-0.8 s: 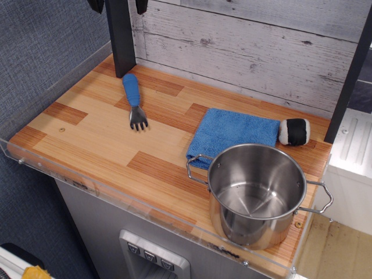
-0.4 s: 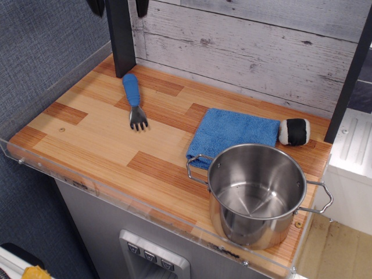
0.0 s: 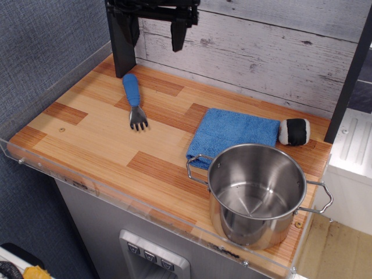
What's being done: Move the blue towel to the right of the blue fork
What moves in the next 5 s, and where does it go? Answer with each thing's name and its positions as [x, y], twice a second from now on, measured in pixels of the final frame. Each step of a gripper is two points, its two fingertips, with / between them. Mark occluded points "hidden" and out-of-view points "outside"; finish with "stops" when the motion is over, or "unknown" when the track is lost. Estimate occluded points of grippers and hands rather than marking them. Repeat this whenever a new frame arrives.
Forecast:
blue folded towel: [234, 141] [234, 141] [234, 141] [234, 141] [234, 141] [234, 141] [233, 138] [232, 135] [219, 128] [180, 125] [147, 127]
blue-handled fork: [134, 102] [134, 102] [134, 102] [134, 102] [134, 102] [134, 102] [134, 102] [134, 102] [134, 102] [127, 102] [115, 101]
black robot gripper: [133, 47]/[177, 51] [162, 77]/[207, 86] [192, 107]/[238, 120] [205, 119]/[249, 133] [206, 122]/[247, 135] [205, 129]/[245, 143] [204, 131]/[243, 144] [204, 132]/[242, 144] [191, 129]/[228, 139] [152, 127]/[190, 134] [118, 131]/[156, 136]

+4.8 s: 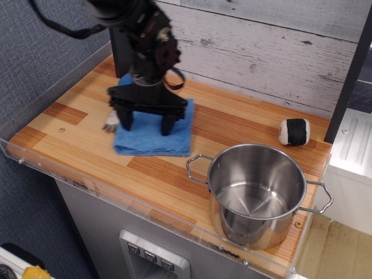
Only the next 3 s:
blue folded towel: [155, 126] [135, 129] [122, 132] [120, 134] stops
blue-handled fork: [119, 102] [109, 100] [103, 99] stops
black robot gripper: [127, 130]/[165, 135] [105, 134]/[144, 138] [91, 127]/[132, 131] [91, 104]/[135, 109] [92, 68]/[139, 75] [88, 48]/[137, 57] [87, 45]/[137, 56]

